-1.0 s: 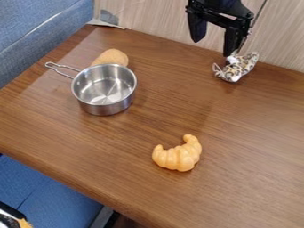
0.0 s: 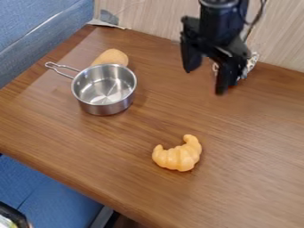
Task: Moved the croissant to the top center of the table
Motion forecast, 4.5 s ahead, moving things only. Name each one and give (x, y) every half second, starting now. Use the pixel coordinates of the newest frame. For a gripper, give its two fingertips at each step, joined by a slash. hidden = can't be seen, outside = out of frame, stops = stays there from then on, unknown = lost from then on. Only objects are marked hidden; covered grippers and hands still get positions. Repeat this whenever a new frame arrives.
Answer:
toy croissant: (178, 155) (178, 156) (180, 162) (180, 161) (181, 161) (177, 131) (185, 77) (185, 56) (181, 58) (178, 60)
black robot gripper: (191, 70)/(221, 93) (189, 124)/(211, 158) (174, 153)/(192, 188) (176, 154)/(191, 185) (177, 155)/(190, 183) (172, 125)/(189, 149) (180, 72)/(200, 89) (181, 53)/(201, 67) (176, 56)/(196, 69) (171, 58)/(192, 71)

